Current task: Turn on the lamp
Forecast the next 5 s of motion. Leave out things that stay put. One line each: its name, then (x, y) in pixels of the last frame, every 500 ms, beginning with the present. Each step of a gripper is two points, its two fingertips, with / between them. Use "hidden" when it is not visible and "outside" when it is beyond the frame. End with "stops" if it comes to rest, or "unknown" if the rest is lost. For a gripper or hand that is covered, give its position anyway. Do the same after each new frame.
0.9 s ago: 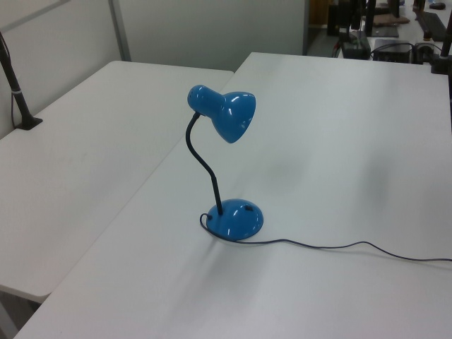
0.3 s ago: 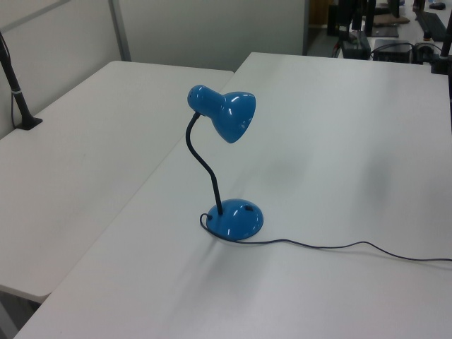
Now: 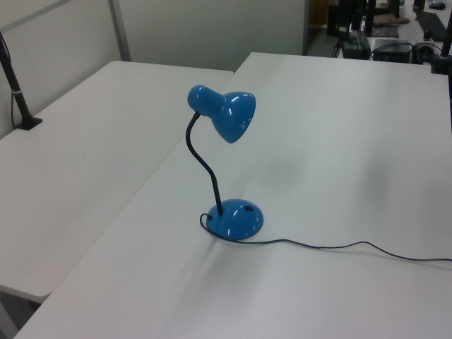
gripper: (356, 31)/(345, 41) (357, 30)/(346, 41) (358, 30)/(348, 39) (353, 38)/(352, 40) (343, 54)/(343, 54) (325, 77)/(326, 78) (295, 119)/(295, 120) (312, 137)/(312, 137) (291, 164)/(291, 164) (261, 181)/(262, 181) (247, 193)/(247, 193)

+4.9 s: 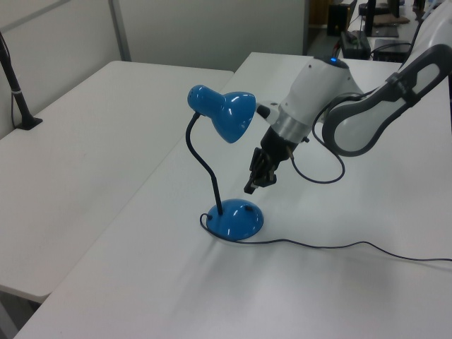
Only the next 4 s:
gripper: (248, 191)/(248, 192) (248, 199)/(248, 199) (249, 208)/(249, 208) (242, 207)/(242, 207) (239, 208)/(239, 208) (268, 178)/(268, 179) (328, 124)/(329, 129) (343, 71)/(339, 83) (354, 45)/(345, 54)

